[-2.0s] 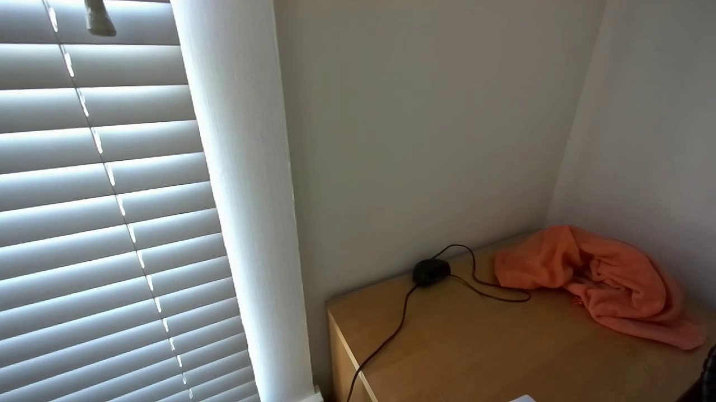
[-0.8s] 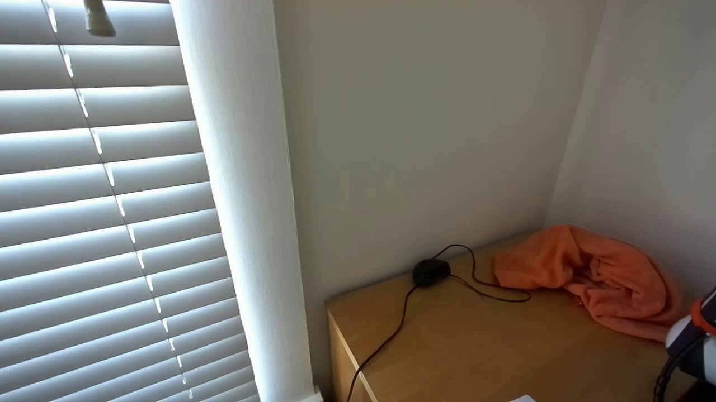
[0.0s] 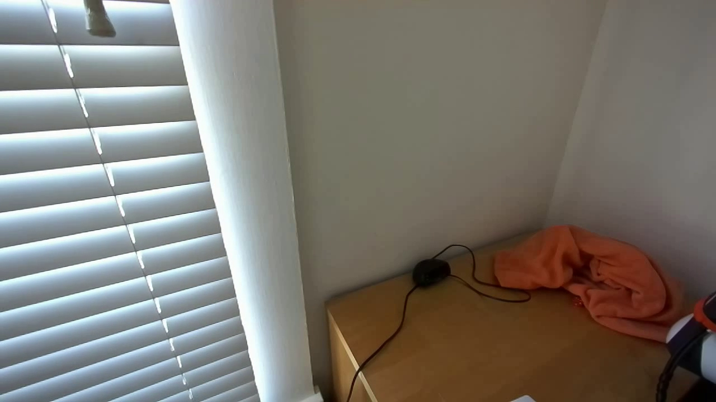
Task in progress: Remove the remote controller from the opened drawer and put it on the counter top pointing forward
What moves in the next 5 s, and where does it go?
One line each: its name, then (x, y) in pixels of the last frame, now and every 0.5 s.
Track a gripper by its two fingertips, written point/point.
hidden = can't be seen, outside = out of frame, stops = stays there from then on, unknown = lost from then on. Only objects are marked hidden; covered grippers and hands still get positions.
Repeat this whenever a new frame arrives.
black remote controller: hidden hidden hidden hidden hidden hidden hidden (630, 385) (632, 387) (644, 387) (647, 386)
gripper: outside outside outside outside outside outside (707, 373)/(688, 357) (665, 369)/(651, 354) (653, 374)/(640, 361) (662, 377)/(631, 345) (669, 371)/(626, 329)

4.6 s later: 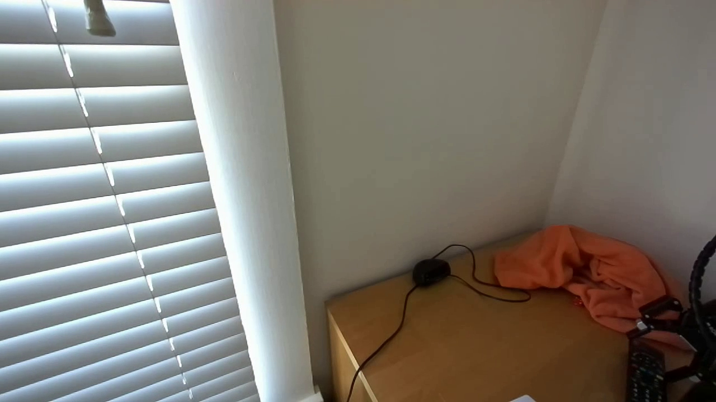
black remote controller: (647, 386) (647, 386) (647, 386) (647, 386) (647, 386) (648, 386) (635, 381) (615, 374) (596, 366) (590, 363) (590, 362)
gripper: (665, 378)/(629, 340) (669, 365)/(624, 323) (681, 363)/(625, 324) (687, 388)/(623, 351) (678, 396)/(618, 363) (664, 397)/(627, 377) (651, 386)/(616, 371) (621, 373)/(591, 369) (601, 366)/(577, 369) (594, 357)/(573, 363) (601, 341)/(565, 350)

